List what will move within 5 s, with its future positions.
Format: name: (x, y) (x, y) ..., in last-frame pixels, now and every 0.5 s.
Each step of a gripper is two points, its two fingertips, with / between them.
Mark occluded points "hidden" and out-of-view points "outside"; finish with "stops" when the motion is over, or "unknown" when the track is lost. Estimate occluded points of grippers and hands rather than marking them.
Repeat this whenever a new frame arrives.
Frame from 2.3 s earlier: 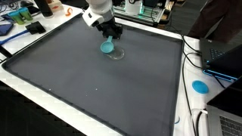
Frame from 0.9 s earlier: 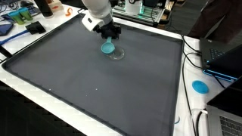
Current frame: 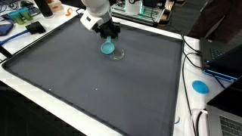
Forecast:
teal measuring scoop: (108, 46) (107, 46) (105, 43) (106, 38) (115, 32) (125, 26) (132, 24) (134, 30) (137, 36) (138, 39) (139, 41)
gripper: (105, 34)/(113, 34) (104, 34)/(112, 33) (102, 31)/(111, 31) (101, 26)/(110, 26) (103, 18)/(113, 18) (111, 12)/(123, 11) (119, 11)/(130, 11) (120, 15)/(130, 16) (124, 22)/(133, 23) (126, 25)/(135, 26) (126, 27)/(135, 29)

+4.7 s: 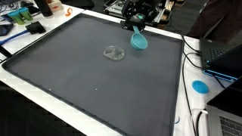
teal measuring scoop: (139, 40) (139, 41) (139, 43) (138, 44) (135, 45) (131, 45) (122, 43) (108, 40) (90, 35) (77, 31) (75, 29)
gripper: (126, 25)/(135, 27) (126, 27)/(135, 30) (126, 29)/(135, 31) (126, 29)/(135, 32) (123, 30)/(133, 33) (120, 30)/(131, 32) (116, 29)/(128, 31) (107, 27)/(120, 28) (98, 25)/(110, 24) (91, 24)/(102, 21) (90, 24)/(99, 20)

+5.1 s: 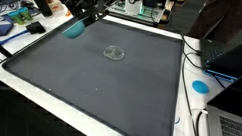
teal measuring scoop: (74, 29) (76, 29) (80, 29) (83, 29) (85, 29) (87, 31) (90, 32) (92, 34) (95, 37) (97, 39) (99, 38)
gripper: (91, 24)/(99, 19) (91, 24)/(98, 19) (93, 26)/(99, 21) (94, 26)/(101, 21) (95, 26)/(102, 21) (97, 27)/(103, 22) (99, 28)/(105, 23) (101, 30)/(107, 25) (102, 32)/(109, 28) (103, 33)/(111, 29) (104, 32)/(112, 29)

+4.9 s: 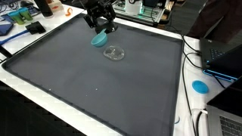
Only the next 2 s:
teal measuring scoop: (99, 39) (99, 35) (100, 26) (106, 16) (112, 5)
gripper: (104, 32)/(112, 30) (102, 28)/(112, 25) (102, 19)/(113, 18) (104, 7)/(117, 6) outside/(121, 0)

